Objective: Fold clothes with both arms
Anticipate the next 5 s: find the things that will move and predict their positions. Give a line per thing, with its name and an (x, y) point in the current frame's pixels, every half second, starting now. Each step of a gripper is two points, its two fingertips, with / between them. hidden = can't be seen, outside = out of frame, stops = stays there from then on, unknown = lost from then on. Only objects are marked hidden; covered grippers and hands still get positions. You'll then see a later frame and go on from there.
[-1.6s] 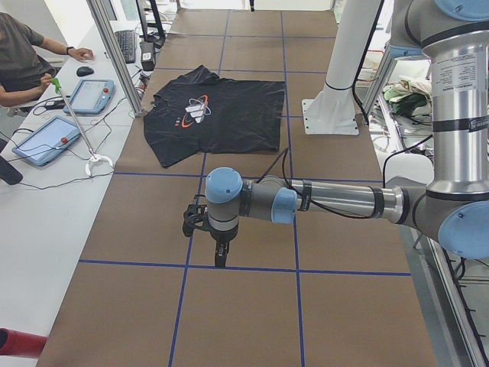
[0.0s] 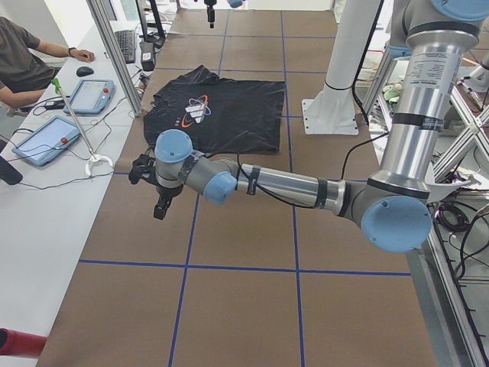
robot's left gripper: (161, 214)/(172, 191) (153, 206)/(164, 184) (152, 205)/(163, 183) (152, 205)/(163, 182) (152, 205)/(163, 182) (152, 203)/(162, 180) (147, 196)/(156, 173) (141, 200)/(151, 178) (141, 200)/(150, 177) (142, 195)/(151, 173) (151, 171)/(158, 152)
robot's right gripper: (211, 29)/(209, 23) (205, 56)/(202, 50) (203, 65)/(199, 59) (203, 67)/(201, 62) (203, 67)/(201, 63) (201, 66)/(201, 66) (193, 66)/(193, 66) (184, 79)/(184, 79) (183, 93)/(183, 91) (181, 98)/(184, 90) (177, 81)/(180, 74)

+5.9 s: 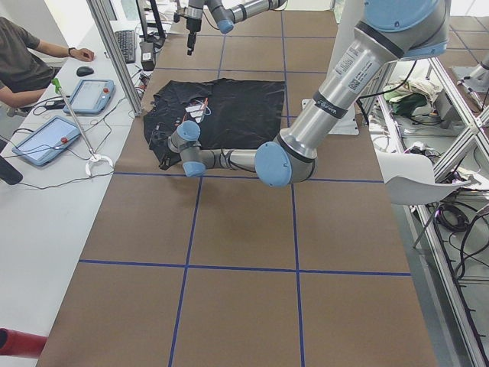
robot's left gripper: (161, 166)/(165, 151) (165, 168)/(167, 158) (165, 167)/(167, 159) (165, 162)/(165, 161) (164, 146)/(164, 146) (173, 119)/(173, 119) (174, 112)/(174, 111) (178, 108)/(177, 103) (193, 111)/(190, 92) (221, 128)/(219, 108) (246, 145)/(243, 126)
robot's right gripper: (190, 54)/(192, 51) (190, 54)/(192, 51) (190, 55)/(192, 51) (190, 55)/(192, 51) (190, 56)/(192, 52) (191, 55)/(193, 51) (192, 54)/(194, 50) (193, 54)/(195, 50) (202, 51)/(205, 49) (227, 51)/(231, 49) (244, 59)/(248, 56)

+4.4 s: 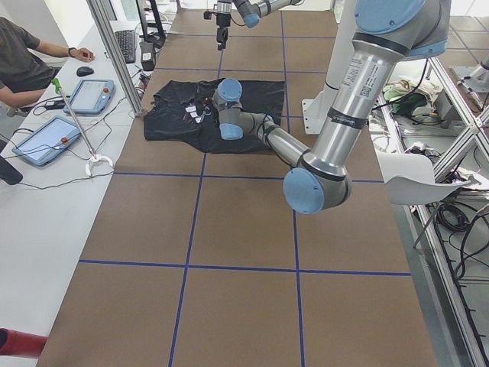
robot's left gripper: (215, 122)/(212, 103) (240, 143)/(237, 124) (264, 147)/(260, 129) (270, 150)/(266, 133) (270, 150)/(267, 135) (272, 140)/(271, 139) (276, 135)/(276, 135) (277, 134)/(277, 134) (279, 131)/(279, 131) stops
robot's right gripper: (221, 50)/(224, 48) (243, 57)/(246, 55) (246, 60)/(250, 58) (247, 60)/(250, 58) (247, 60)/(250, 58) (249, 63)/(253, 61) (258, 74)/(260, 70) (266, 80)/(267, 76) (273, 80)/(274, 75) (280, 83)/(280, 77) (283, 85)/(283, 79)

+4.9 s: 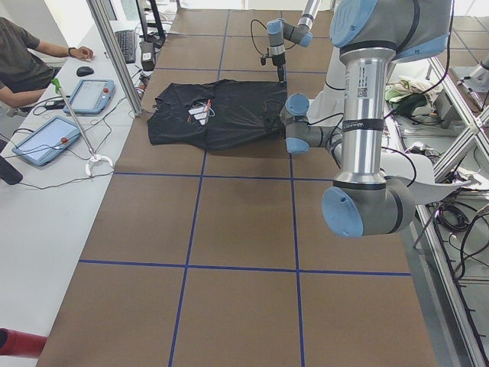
black printed T-shirt: (216, 114) (216, 114) (216, 114) (217, 114) (219, 114) (221, 114) (225, 113) (229, 111) (235, 109) (232, 111) (224, 112)
robot's left gripper: (279, 129)/(279, 129) (279, 129)/(279, 129) (279, 129)/(279, 129) (279, 128)/(279, 128) (274, 132)/(274, 131) (273, 138)/(273, 138) (276, 133)/(276, 133) (287, 125)/(287, 124) (297, 116)/(297, 116) (295, 112)/(295, 111) (278, 115)/(278, 115)
robot's right gripper: (283, 85)/(283, 79) (283, 86)/(283, 81) (281, 85)/(281, 83) (279, 81)/(279, 81) (277, 67)/(277, 67) (279, 63)/(279, 63) (279, 59)/(279, 59) (286, 54)/(286, 54) (291, 53)/(291, 53) (284, 59)/(284, 59) (273, 58)/(273, 58)

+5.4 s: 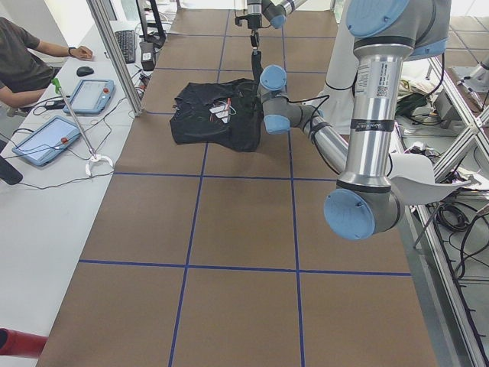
black printed T-shirt: (219, 113) (214, 113) (209, 112) (207, 113) stops
robot's left gripper: (261, 111)/(260, 111) (220, 106)/(220, 106) (204, 118)/(203, 118) (196, 123)/(196, 122) (185, 135)/(185, 135) (182, 133)/(182, 133) (183, 129)/(181, 127) (188, 135)/(179, 118) (194, 125)/(186, 108) (196, 120)/(188, 102) (197, 121)/(189, 103)
robot's right gripper: (256, 54)/(256, 54) (231, 45)/(231, 45) (211, 45)/(211, 45) (206, 56)/(206, 56) (204, 62)/(204, 62) (200, 63)/(200, 63) (197, 64)/(199, 64) (196, 64)/(202, 62) (216, 69)/(222, 67) (238, 83)/(243, 79) (236, 80)/(240, 77)

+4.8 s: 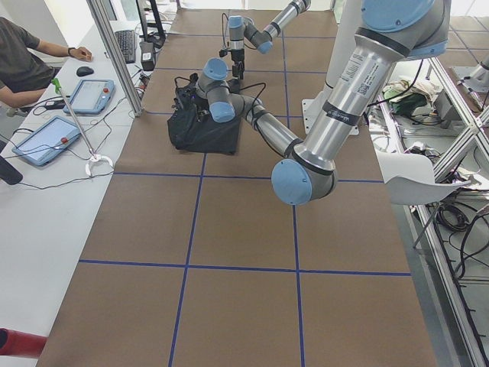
black printed T-shirt: (205, 115) (205, 115) (205, 115) (208, 115) (220, 115) (234, 115) (247, 115) stops
robot's left gripper: (197, 120)/(189, 102) (197, 121)/(189, 103) (197, 122)/(189, 104) (197, 122)/(189, 104) (199, 122)/(191, 104) (207, 124)/(200, 106) (221, 136)/(215, 119) (223, 148)/(217, 132) (223, 154)/(217, 139) (224, 154)/(219, 142) (222, 149)/(220, 144)
robot's right gripper: (238, 82)/(242, 78) (236, 80)/(239, 78) (238, 83)/(241, 80) (243, 81)/(243, 81) (285, 80)/(285, 80) (289, 79)/(292, 78) (254, 63)/(261, 63) (246, 61)/(254, 62) stops

